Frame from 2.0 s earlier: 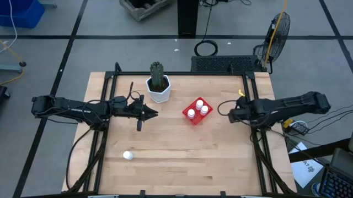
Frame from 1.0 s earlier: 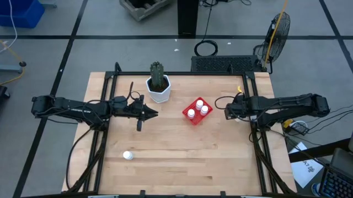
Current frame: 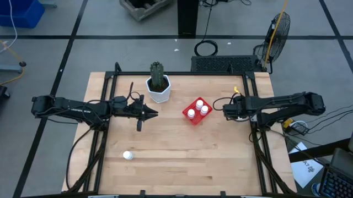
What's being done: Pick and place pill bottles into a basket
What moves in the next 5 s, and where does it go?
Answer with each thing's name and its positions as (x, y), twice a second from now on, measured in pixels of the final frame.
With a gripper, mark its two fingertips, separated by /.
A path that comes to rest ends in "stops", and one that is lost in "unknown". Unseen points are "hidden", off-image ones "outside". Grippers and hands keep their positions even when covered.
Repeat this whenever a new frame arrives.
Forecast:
white pill bottle: hidden hidden (236, 130) hidden hidden hidden hidden hidden hidden (210, 122) (201, 114)
robot's right gripper: (237, 118)/(245, 117) (241, 121)/(249, 120) (234, 122)/(241, 120) (231, 126)/(240, 124) (231, 129)/(240, 127) (232, 130)/(239, 128) (229, 131)/(235, 130) (226, 129)/(230, 127) (220, 127)/(224, 125) (209, 124)/(212, 121) (201, 115)/(204, 111)

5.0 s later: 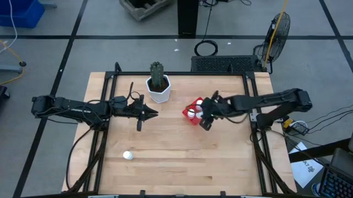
robot's right gripper: (201, 115)/(204, 111) (200, 112)/(203, 107) (199, 114)/(201, 109) (196, 112)/(198, 108) (195, 112)/(197, 107) (195, 114)/(198, 108) (193, 113)/(196, 106) (169, 139)/(168, 130) (155, 154)/(154, 144) (184, 141)/(184, 141) (214, 130)/(214, 130)

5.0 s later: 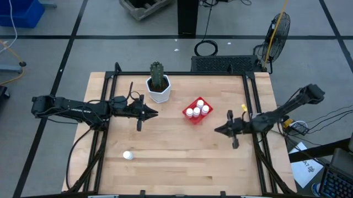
white pill bottle: (128, 156) (128, 156) (128, 156) (128, 156) (128, 156) (128, 156) (128, 156) (128, 156) (131, 154) (136, 150) (151, 141)
robot's left gripper: (158, 113)/(158, 115) (158, 117)/(158, 119) (153, 131)/(152, 133) (142, 143)/(140, 145) (135, 137)/(134, 139) (136, 143)/(136, 150) (127, 146)/(127, 157) (126, 149)/(127, 160) (128, 152)/(128, 159) (130, 151)/(130, 157) (156, 142)/(155, 149)

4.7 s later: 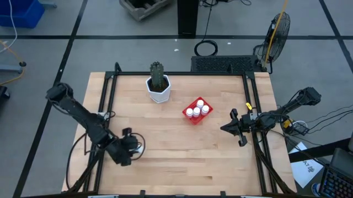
white pill bottle: (138, 148) (160, 137) (181, 125) (195, 119) stops
robot's left gripper: (138, 146)/(137, 152) (165, 131)/(164, 136) (182, 116)/(181, 121) (195, 116)/(193, 121) (195, 112)/(194, 117) (194, 114)/(192, 120) (194, 111)/(192, 119) (178, 124)/(177, 125) (154, 129)/(154, 129) (142, 128)/(141, 128) (141, 124)/(140, 125)
robot's right gripper: (220, 129)/(220, 129) (220, 129)/(220, 129) (220, 129)/(220, 129) (220, 129)/(220, 129) (220, 129)/(220, 129) (220, 129)/(220, 129) (220, 129)/(220, 129) (220, 129)/(220, 129) (220, 129)/(220, 129) (224, 126)/(224, 126) (226, 117)/(226, 117)

